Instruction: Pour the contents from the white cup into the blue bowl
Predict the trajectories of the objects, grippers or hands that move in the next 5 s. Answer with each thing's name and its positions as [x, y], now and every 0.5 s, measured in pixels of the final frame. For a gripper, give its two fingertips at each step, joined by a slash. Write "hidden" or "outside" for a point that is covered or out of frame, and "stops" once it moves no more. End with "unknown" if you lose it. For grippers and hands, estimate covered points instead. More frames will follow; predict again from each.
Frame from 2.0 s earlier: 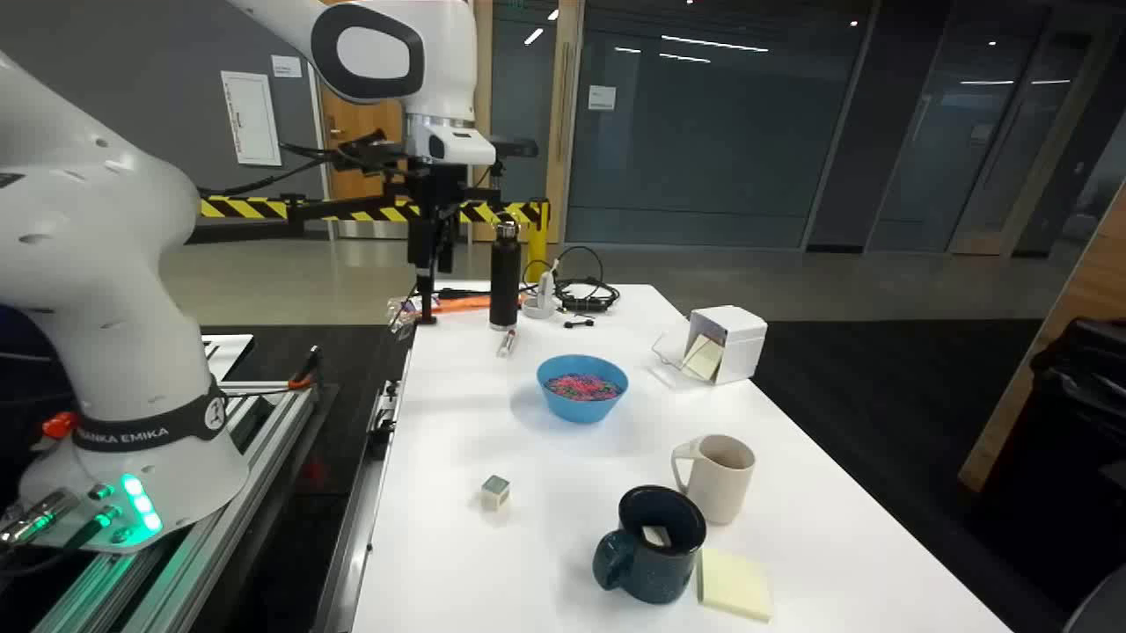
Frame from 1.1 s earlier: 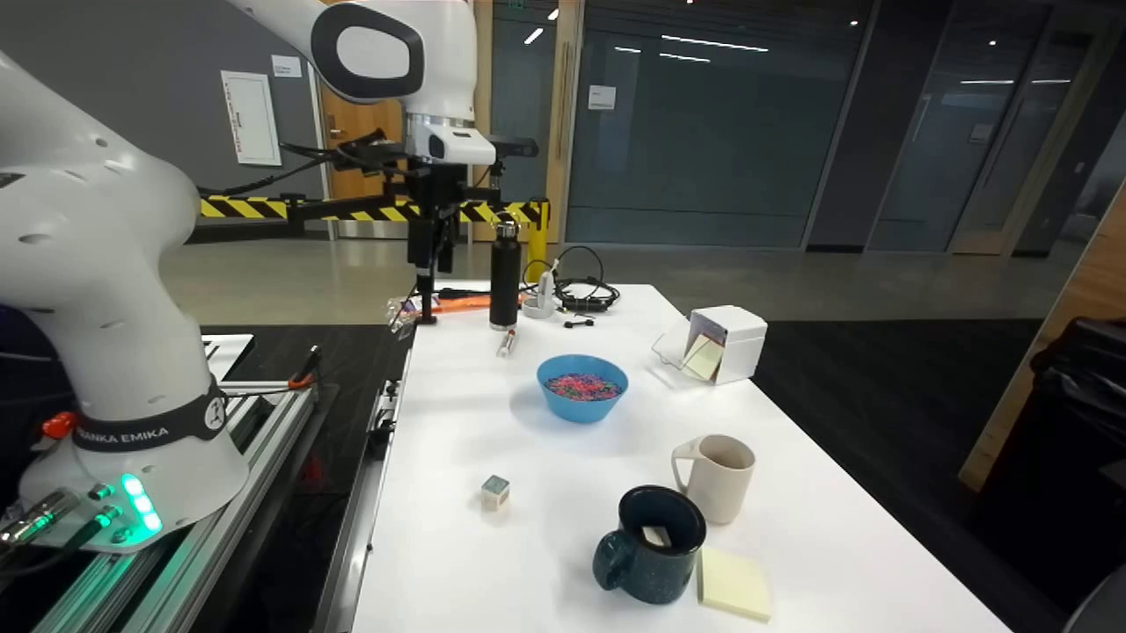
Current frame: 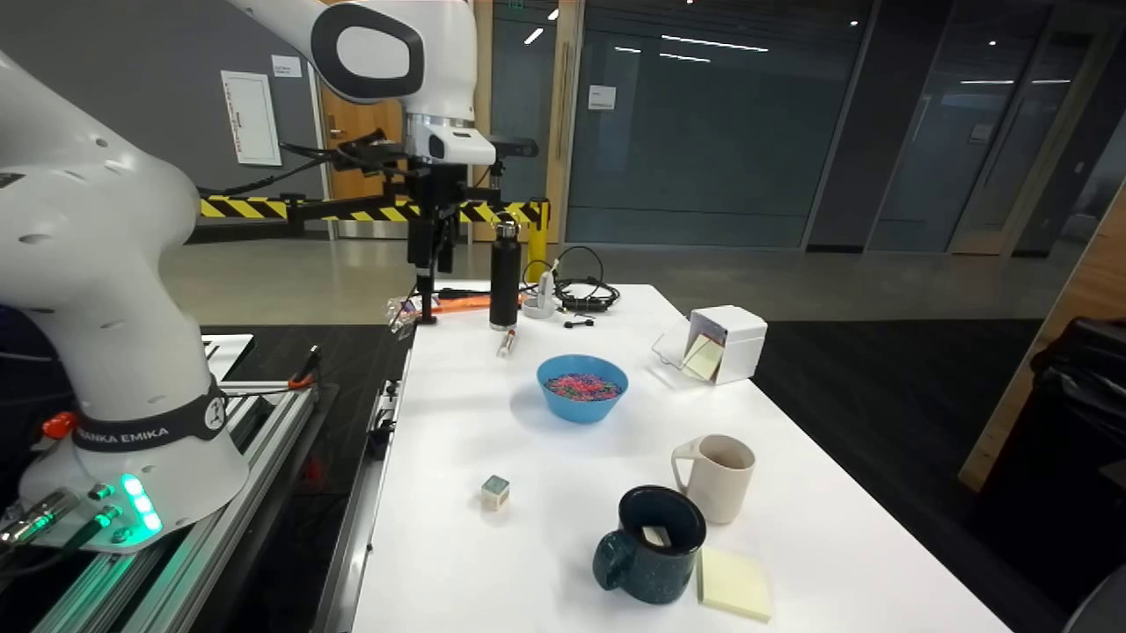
gripper: [428, 291]/[446, 273] [428, 291]/[446, 273] [428, 291]/[446, 274] [468, 289]/[482, 274] [547, 294]/[550, 280] [585, 295]/[588, 282] [569, 324]/[575, 310] [605, 308]/[616, 289] [626, 291]/[638, 271] [625, 292]/[638, 272] [615, 303]/[628, 283]

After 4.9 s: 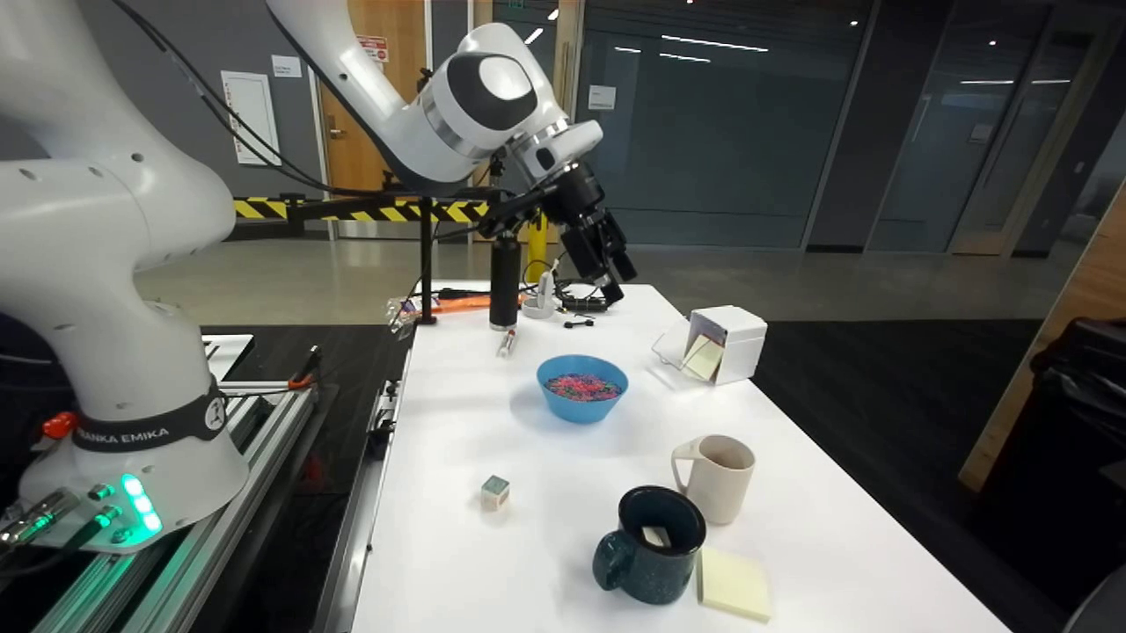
gripper: [618, 299]/[632, 279] [624, 300]/[641, 278] [613, 312]/[630, 289] [593, 352]/[615, 329] [589, 377]/[613, 354] [591, 396]/[613, 373] [618, 403]/[638, 379] [642, 409]/[660, 383] [642, 418]/[660, 392] [638, 424]/[656, 398] [638, 427]/[655, 401]

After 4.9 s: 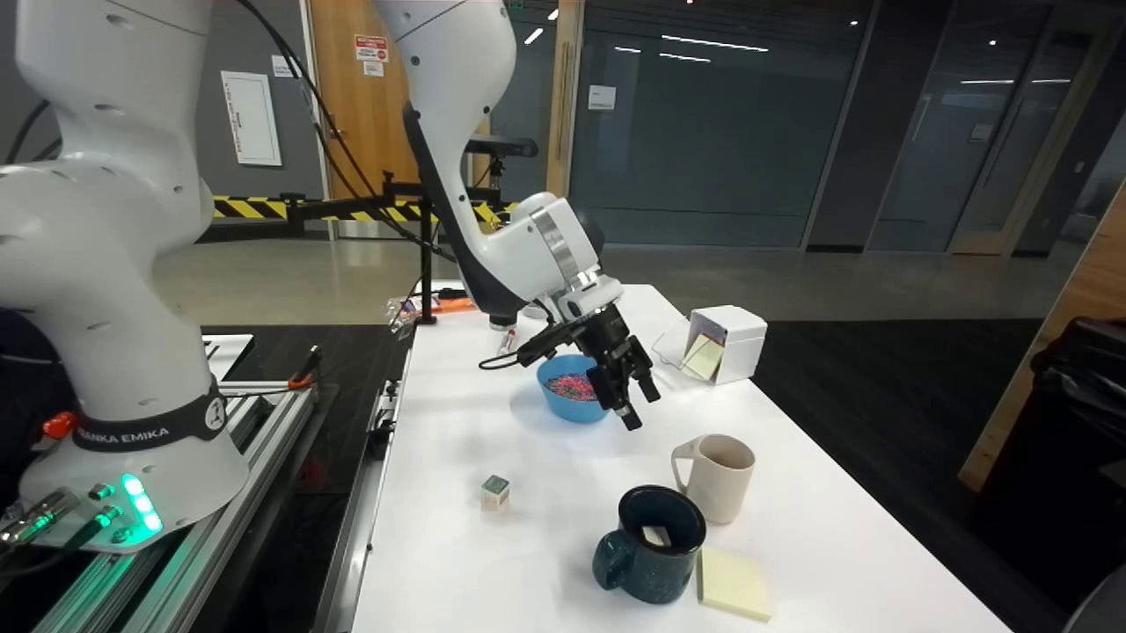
gripper: [637, 426]/[655, 400] [643, 433]/[660, 407] [646, 445]/[663, 418] [653, 451]/[669, 423] [656, 455]/[672, 427] [661, 463]/[676, 436] [671, 471]/[686, 443] stops

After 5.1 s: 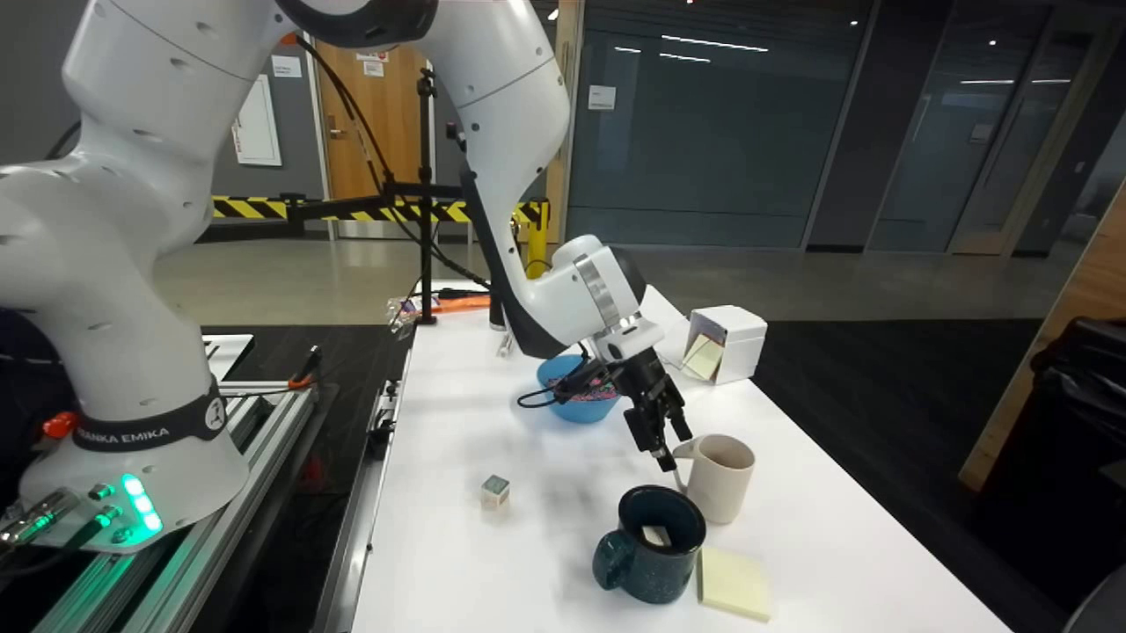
white mug: [716, 478] [716, 478] [716, 478] [718, 476] [726, 469] [733, 461] [742, 441] [722, 384] [670, 366] [621, 373] [585, 372]
gripper: [672, 467]/[687, 439] [667, 474]/[683, 446] [670, 479]/[684, 454] [677, 476]/[683, 466] [678, 475]/[683, 466] [687, 466]/[693, 456] [699, 441]/[704, 432] [678, 382]/[684, 374] [626, 366]/[633, 360] [564, 389]/[572, 383] [548, 362]/[556, 357]

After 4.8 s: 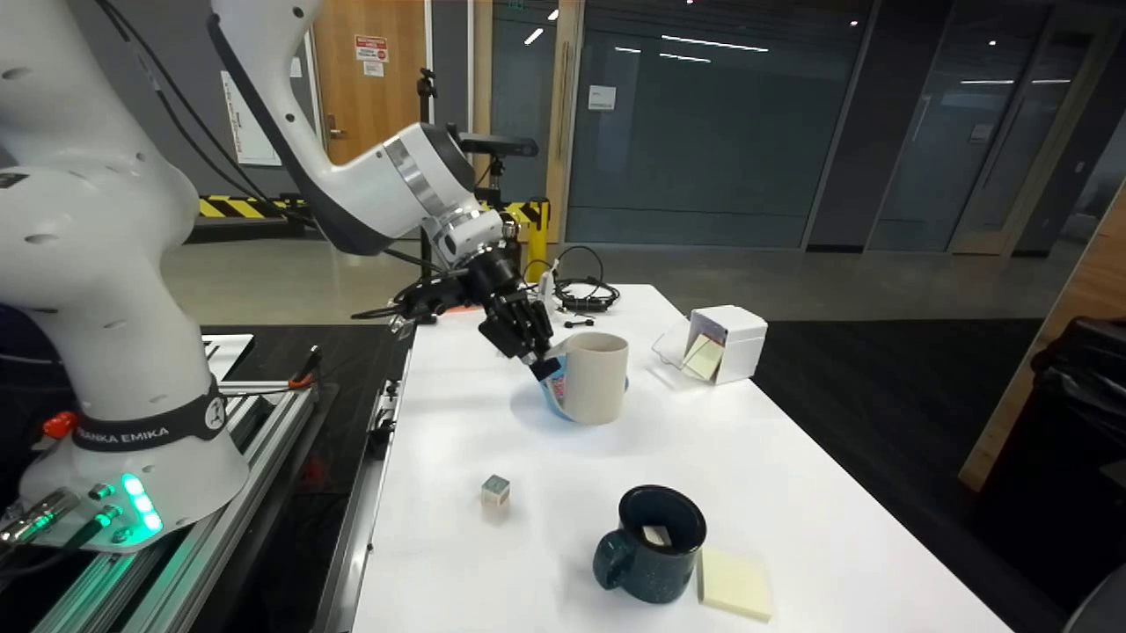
white mug: [591, 378] [577, 362] [562, 347] [550, 335] [549, 322] [551, 316] [550, 320] [553, 318] [559, 311] [566, 305] [565, 299]
gripper: [548, 374]/[557, 369] [540, 352]/[546, 349] [526, 340]/[530, 339] [513, 324]/[517, 325] [515, 316]/[518, 318] [519, 304]/[522, 310] [519, 309]/[522, 316] [524, 298]/[525, 308] [536, 286]/[536, 298] [543, 282]/[541, 295] [544, 273]/[542, 287]

